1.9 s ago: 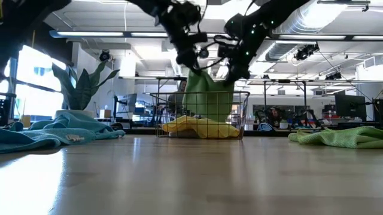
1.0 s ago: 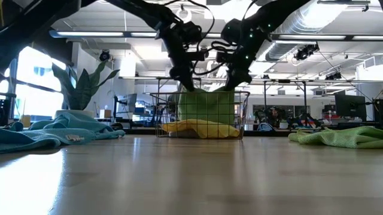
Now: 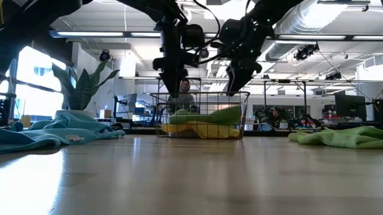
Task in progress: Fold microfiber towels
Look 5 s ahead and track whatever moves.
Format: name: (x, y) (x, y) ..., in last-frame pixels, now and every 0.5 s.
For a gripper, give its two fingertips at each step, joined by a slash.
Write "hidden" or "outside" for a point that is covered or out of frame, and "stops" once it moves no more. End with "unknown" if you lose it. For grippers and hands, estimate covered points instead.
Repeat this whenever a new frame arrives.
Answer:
green microfiber towel with tag: (342, 137) (342, 137) (341, 137) (333, 138) (327, 140) (322, 142) (322, 142) (322, 142) (322, 142) (322, 142) (316, 140)
robot's left gripper: (175, 100)/(173, 99) (180, 75)/(180, 72) (173, 54)/(166, 45) (140, 20)/(126, 6) outside (193, 6)/outside (87, 68)/(74, 69) (176, 37)/(174, 31) (179, 49)/(177, 41) (181, 48)/(178, 39) (181, 47)/(179, 38)
robot's right gripper: (230, 96)/(228, 96) (254, 68)/(252, 72) (330, 123)/(327, 123) (316, 145)/(313, 148) (365, 75)/(342, 96) (353, 114)/(340, 122) (362, 119)/(349, 126) (316, 106)/(311, 108) (287, 119)/(289, 120) (284, 130)/(292, 131) (290, 139)/(293, 139)

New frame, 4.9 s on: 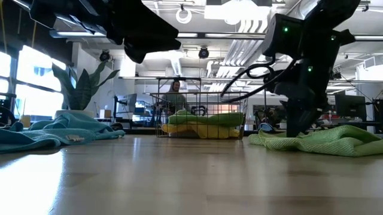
green microfiber towel with tag: (322, 142) (294, 133) (266, 124) (238, 115) (235, 114) (236, 114) (236, 114) (234, 114) (233, 115) (232, 116) (232, 119)
robot's left gripper: (181, 47)/(179, 38) (181, 50)/(180, 41) (187, 65)/(189, 61) (207, 48)/(217, 45) (216, 65)/(227, 63) (200, 73)/(212, 75) (205, 80)/(212, 81) (210, 83)/(210, 83) (213, 66)/(213, 66) (198, 67)/(198, 67) (197, 70)/(197, 70)
robot's right gripper: (289, 140)/(294, 140) (280, 123)/(280, 123) (241, 79)/(241, 79) (230, 72)/(230, 72) (223, 65)/(223, 65) (226, 69)/(226, 69) (226, 68)/(226, 68) (226, 68)/(226, 68) (234, 68)/(235, 74) (280, 95)/(271, 94) (285, 115)/(279, 109)

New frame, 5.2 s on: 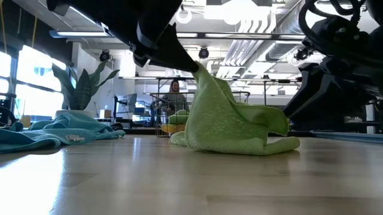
green microfiber towel with tag: (232, 120) (231, 121) (227, 121) (226, 120) (214, 99) (211, 64) (211, 78) (216, 80) (227, 74) (226, 74) (221, 76)
robot's left gripper: (197, 71)/(197, 71) (198, 72)/(198, 72) (198, 73)/(198, 73) (198, 73)/(198, 73) (181, 34)/(181, 34) outside outside (176, 5)/(176, 5) (176, 7)/(176, 7) (181, 19)/(181, 19) (180, 18)/(180, 18)
robot's right gripper: (290, 120)/(283, 114) (279, 138)/(276, 131) (271, 134)/(271, 127) (265, 127)/(265, 127) (260, 98)/(260, 98) (264, 20)/(264, 20) (277, 32)/(277, 32) (264, 38)/(264, 38) (290, 44)/(290, 44) (269, 21)/(269, 21) (269, 21)/(269, 21)

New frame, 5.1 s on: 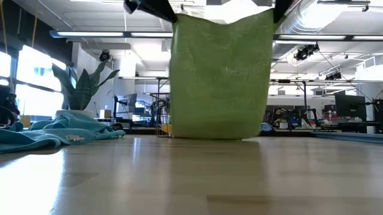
green microfiber towel with tag: (220, 76) (234, 102) (243, 123) (234, 127) (224, 131) (222, 136) (226, 143) (226, 144) stops
robot's left gripper: (176, 24)/(176, 24) (137, 71)/(137, 71) (136, 101)/(136, 101) (132, 122)/(132, 122) (132, 120)/(132, 120) (133, 120)/(133, 120) (132, 118)/(133, 122) (138, 112)/(136, 118) (153, 131)/(153, 134) (157, 153)/(157, 153) (152, 155)/(152, 155)
robot's right gripper: (274, 23)/(274, 23) outside (367, 115)/(367, 115) (294, 118)/(294, 118) (271, 117)/(271, 117) (265, 116)/(265, 116) (265, 116)/(262, 114) (298, 124)/(293, 122) (302, 123)/(299, 125) (304, 133)/(308, 139) (284, 132)/(292, 141)

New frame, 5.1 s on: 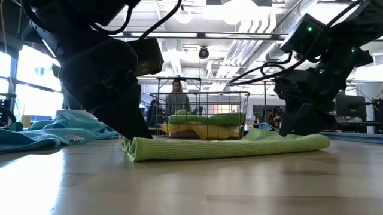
green microfiber towel with tag: (228, 145) (229, 145) (231, 145) (288, 136) (298, 128) (289, 127) (279, 127) (270, 129) (261, 131) (256, 139) (255, 148)
robot's left gripper: (153, 155)/(153, 155) (159, 152)/(159, 152) (157, 152)/(157, 152) (160, 143)/(160, 143) (158, 140)/(158, 140) (163, 133)/(163, 133) (181, 114)/(181, 114) (177, 110)/(177, 110) (172, 113)/(172, 113) stops
robot's right gripper: (281, 136)/(290, 145) (274, 141)/(280, 148) (284, 149)/(285, 149) (312, 125)/(312, 125) (305, 107)/(305, 107) (282, 120)/(282, 120) (270, 82)/(270, 82) (247, 113)/(247, 113) (248, 114)/(248, 114) (237, 83)/(244, 101) (283, 79)/(274, 96)

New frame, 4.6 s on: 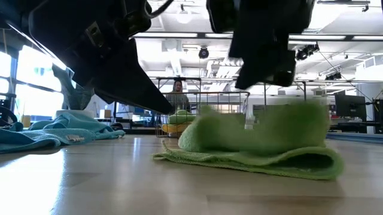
green microfiber towel with tag: (256, 143) (254, 149) (254, 148) (254, 148) (254, 149) (254, 149) (253, 149) (251, 148) (248, 147) (237, 102) (196, 79)
robot's left gripper: (171, 114)/(171, 114) (171, 115)/(171, 115) (162, 123)/(161, 122) (175, 107)/(171, 95) (177, 106)/(178, 93) (178, 106)/(179, 93) (177, 107)/(178, 94) (177, 107)/(178, 93) (172, 111)/(170, 92) (170, 113)/(168, 90) (183, 115)/(184, 100)
robot's right gripper: (237, 61)/(242, 88) (306, 86)/(287, 98) outside/(329, 115) outside/(335, 119) outside/(361, 124) outside/(307, 107) (358, 188)/(291, 156) (308, 184)/(282, 168) (290, 162)/(290, 162) (239, 71)/(239, 71) (201, 52)/(201, 52)

